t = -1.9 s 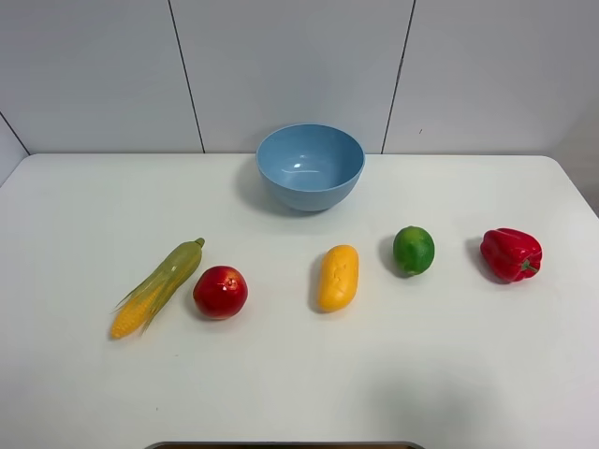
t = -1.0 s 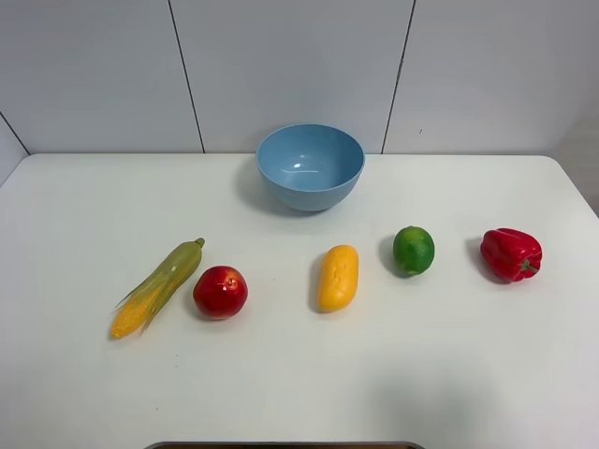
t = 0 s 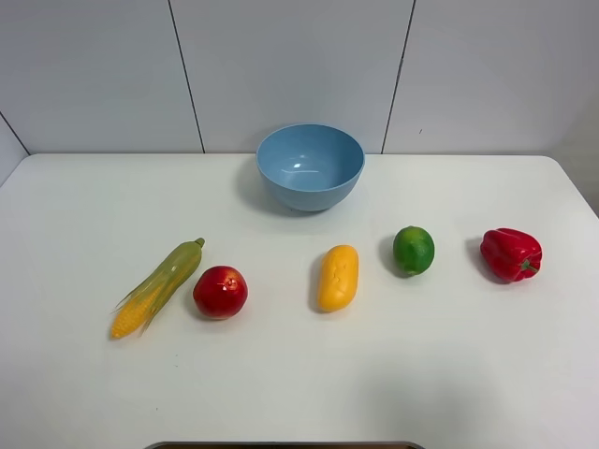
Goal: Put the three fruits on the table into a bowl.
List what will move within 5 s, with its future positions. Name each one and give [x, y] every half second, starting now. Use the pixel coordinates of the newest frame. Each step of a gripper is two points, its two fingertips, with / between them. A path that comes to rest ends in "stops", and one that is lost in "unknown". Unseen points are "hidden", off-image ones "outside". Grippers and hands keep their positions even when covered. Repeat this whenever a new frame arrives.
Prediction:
green lime: [414, 251] [414, 251] [414, 251] [414, 251] [414, 251] [414, 251] [414, 251] [415, 250] [418, 248] [421, 245] [418, 194]
right gripper: outside outside [534, 171]/[580, 183] [439, 173]/[511, 182] [407, 214]/[472, 219] [397, 237]/[458, 239] [393, 249]/[451, 250] [389, 257]/[444, 257] [393, 256]/[443, 254] [396, 255]/[441, 252] [391, 200]/[440, 198]

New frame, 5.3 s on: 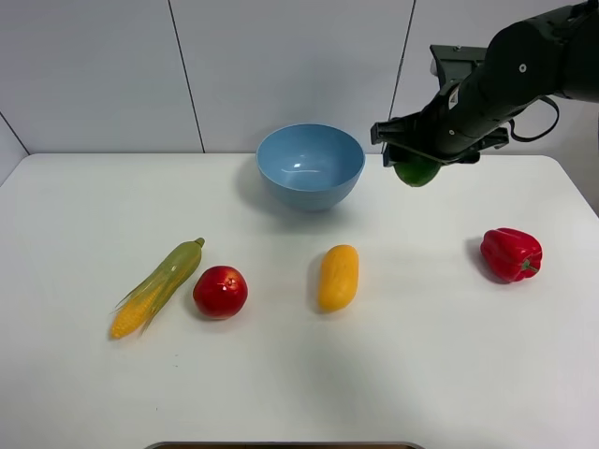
green lime: [416, 162] [380, 117] [346, 107] [321, 134] [315, 161] [312, 169] [308, 173] [302, 175] stops
right gripper: [387, 166]/[440, 165] [353, 120]/[402, 121] [323, 110]/[365, 111] [301, 138]/[337, 139] [296, 165]/[330, 166] [293, 171]/[332, 171] [292, 157]/[344, 156] [300, 127]/[358, 124] [304, 109]/[369, 107] [304, 110]/[377, 112] [331, 85]/[415, 89]

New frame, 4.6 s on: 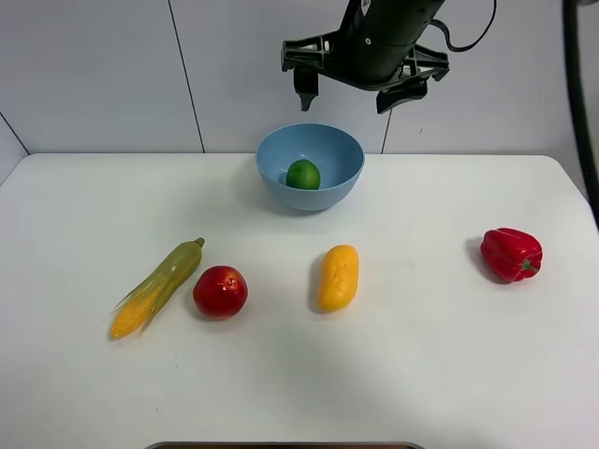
yellow mango: [338, 278] [338, 278] [338, 278] [338, 278] [338, 278] [338, 278] [338, 278] [338, 278] [338, 278] [344, 277] [347, 267]
right gripper: [304, 110]/[379, 113] [337, 78]/[424, 84] [367, 52]/[460, 67] [352, 148]/[429, 157] [335, 219]/[401, 225] [318, 249]/[379, 256] [315, 263]/[375, 270] [316, 275]/[374, 281] [317, 286]/[372, 291] [322, 286]/[368, 289] [325, 277]/[366, 279]

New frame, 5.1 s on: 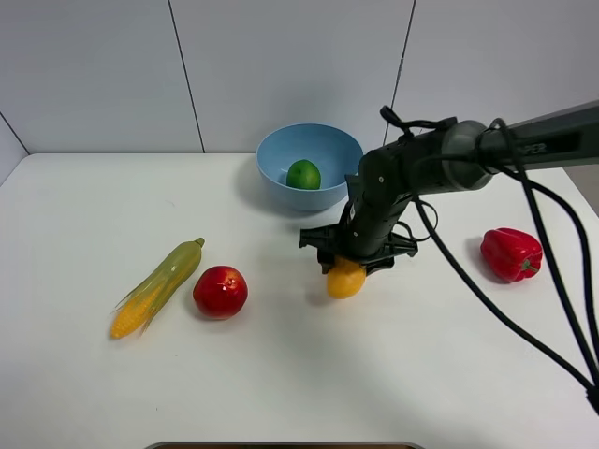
yellow mango: [347, 264] [358, 187] [365, 123] [350, 98] [327, 119] [320, 141] [315, 146] [322, 157] [328, 169] stops
right gripper: [325, 273]/[366, 275] [335, 198]/[381, 202] [342, 138]/[389, 142] [333, 119]/[372, 121] [312, 139]/[345, 140] [306, 160]/[338, 160] [300, 165]/[333, 164] [295, 165]/[341, 163] [304, 104]/[357, 101] [373, 1]/[445, 0] outside

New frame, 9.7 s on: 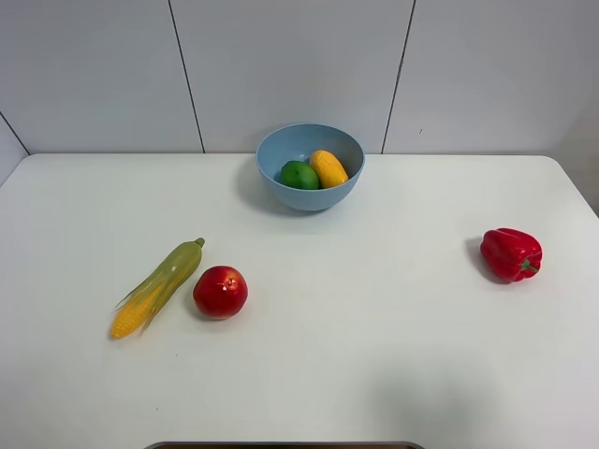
left gripper: outside outside [28, 201]/[0, 170] [113, 224]/[63, 191] [188, 256]/[142, 222] [215, 270]/[166, 239] [232, 282]/[180, 253] [239, 299]/[186, 273] [243, 307]/[192, 282] [245, 316]/[196, 289] [243, 314]/[195, 288]

